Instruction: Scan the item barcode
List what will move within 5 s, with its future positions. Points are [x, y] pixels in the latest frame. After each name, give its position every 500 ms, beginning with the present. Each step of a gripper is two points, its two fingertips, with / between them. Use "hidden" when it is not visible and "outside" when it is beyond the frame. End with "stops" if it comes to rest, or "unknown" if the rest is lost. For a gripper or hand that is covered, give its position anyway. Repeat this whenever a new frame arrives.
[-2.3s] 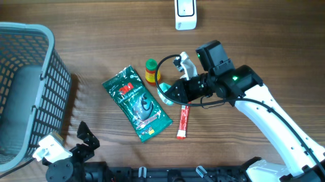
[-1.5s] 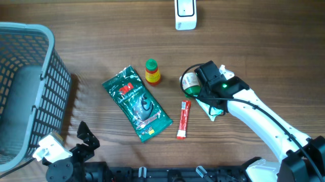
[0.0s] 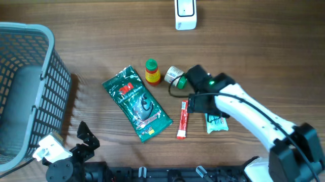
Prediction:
small teal packet: [216, 120] [213, 119] [193, 112] [169, 98] [167, 86] [170, 64] [177, 36] [197, 18] [265, 34] [312, 60] hidden
robot's right gripper: [195, 108]/[221, 112] [203, 120]/[216, 120] [185, 109]/[186, 109] [168, 108]/[168, 106] [166, 101]/[166, 99] [184, 65]/[185, 64] [182, 25]/[184, 25] [186, 22]/[187, 22] [249, 11]/[250, 12] [322, 63]/[323, 64] [317, 57]/outside

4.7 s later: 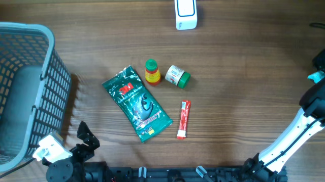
white jar with green lid: [177, 77] [177, 77] [177, 77] [177, 77] [177, 77] [176, 77] [174, 78] [192, 75] [197, 82] [201, 89] [207, 89]
robot's right gripper: [322, 69]/outside outside [227, 33]/[255, 41] [189, 79]/[206, 96] [177, 67]/[178, 91] [181, 66]/[179, 88] [179, 73]/[181, 86] [189, 64]/[206, 75] [206, 85]/[227, 93] [197, 64]/[210, 81] [213, 69]/[232, 84]

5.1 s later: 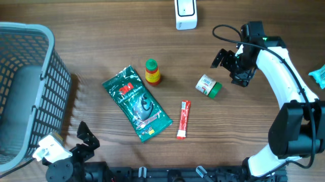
white jar with green lid: [209, 86] [201, 90] [194, 93] [190, 96] hidden [187, 97] [188, 96] [191, 96] [189, 97] stops
red stick sachet: [183, 119] [183, 119] [182, 122] [182, 123] [181, 124] [181, 124] [181, 124] [180, 127] stops
robot's right gripper: [212, 67]/[231, 81] [197, 78]/[214, 92] [184, 91]/[204, 96] [178, 97]/[200, 92] [177, 103]/[200, 101] [178, 91]/[202, 100] [180, 79]/[200, 93] [183, 87]/[204, 99] [192, 79]/[215, 90] [182, 93]/[207, 93] [179, 103]/[201, 103]

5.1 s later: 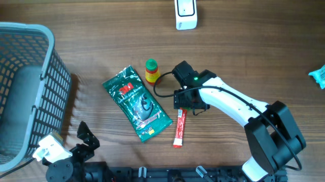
white jar with green lid: [189, 98] [192, 100] [197, 102] [195, 107] [195, 110] [199, 106] [200, 105] [201, 105] [197, 103] stops
robot's right gripper: [179, 105]/[198, 105] [178, 107]/[195, 108] [186, 109]/[202, 113] [186, 111]/[202, 117] [183, 115]/[199, 122] [188, 104]/[208, 116] [212, 88]/[236, 102] [196, 88]/[205, 111] [190, 96]/[205, 107] [192, 94]/[215, 108] [197, 92]/[200, 113]

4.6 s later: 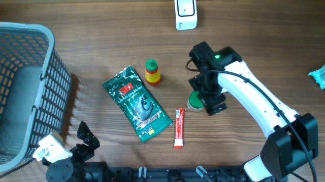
white jar with green lid: [196, 101] [194, 100] [191, 99] [192, 98] [192, 98] [190, 99] [192, 108] [191, 123] [194, 107] [197, 45] [231, 35]
robot's right gripper: [197, 91]/[209, 113] [195, 94]/[200, 110] [185, 104]/[207, 98] [192, 82]/[206, 104] [191, 87]/[197, 110] [187, 93]/[193, 109] [185, 106]/[198, 115] [178, 121]/[190, 130] [183, 115]/[197, 122] [191, 38]/[208, 39] [188, 7]/[204, 7]

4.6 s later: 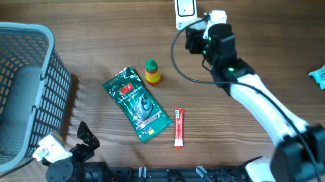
white jar with green lid: [198, 30] [239, 36] [280, 41] [323, 63] hidden hidden hidden hidden hidden hidden hidden
red sauce bottle with yellow label and green cap: [152, 72] [152, 72] [152, 72] [152, 72] [152, 72] [152, 72] [152, 72] [152, 73] [149, 76] [152, 73] [155, 82]
robot's right gripper: [188, 28]/[205, 28] [187, 1]/[203, 1] [190, 8]/[205, 9] outside outside outside [267, 28]/[274, 57] [169, 48]/[176, 71] [145, 67]/[151, 85] [149, 64]/[155, 78] [156, 73]/[166, 82]

